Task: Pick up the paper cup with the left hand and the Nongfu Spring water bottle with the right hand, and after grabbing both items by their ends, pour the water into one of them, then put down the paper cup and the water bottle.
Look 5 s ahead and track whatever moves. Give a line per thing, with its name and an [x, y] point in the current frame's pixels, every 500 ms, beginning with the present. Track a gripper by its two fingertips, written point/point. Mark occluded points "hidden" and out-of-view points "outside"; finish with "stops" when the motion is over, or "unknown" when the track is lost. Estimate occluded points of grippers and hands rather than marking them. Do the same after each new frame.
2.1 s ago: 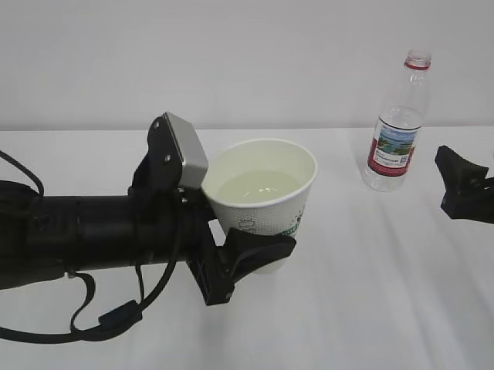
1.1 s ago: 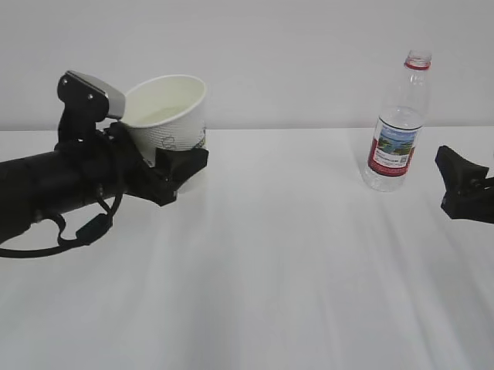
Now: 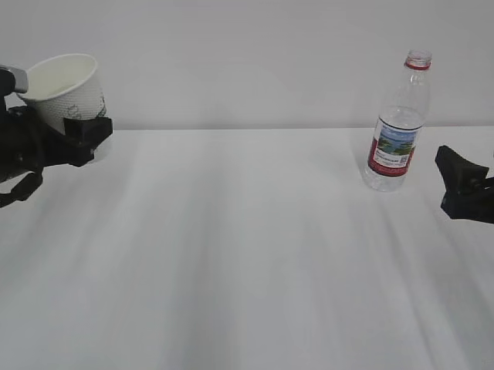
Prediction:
white paper cup: [69, 104] [40, 107] [41, 114] [43, 121] [50, 128] [61, 133] [70, 139] [71, 139] [71, 141] stops
robot's left gripper: [74, 117]/[105, 123] [47, 123]/[79, 125] [56, 145]/[86, 146] [48, 143]/[79, 143] [55, 131]/[85, 131] [64, 137]/[93, 136] [72, 148]/[100, 148] [72, 147]/[105, 147] [68, 138]/[104, 138] stops
robot's right gripper: [441, 162]/[491, 153] [438, 162]/[489, 153] [436, 163]/[486, 153] [435, 163]/[485, 153] stops

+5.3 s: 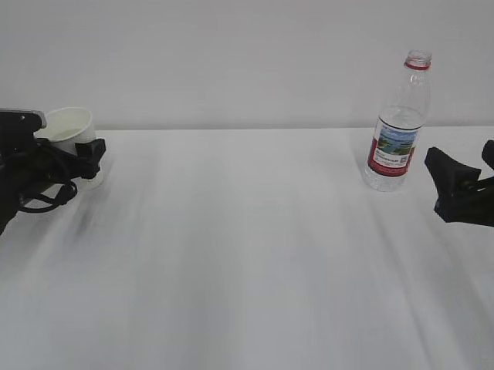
robot's left gripper: [66, 142]/[103, 143] [68, 152]/[105, 155] [69, 155]/[105, 154] [68, 169]/[103, 169] [57, 171]/[92, 171] [34, 163]/[72, 163] [12, 146]/[53, 149] outside/[16, 119] outside outside outside
robot's right gripper: [430, 163]/[479, 154] [430, 164]/[479, 154] [430, 163]/[478, 154] [430, 163]/[478, 154] [428, 164]/[477, 154] [428, 164]/[477, 154] [442, 155]/[492, 146] [467, 147]/outside outside outside outside

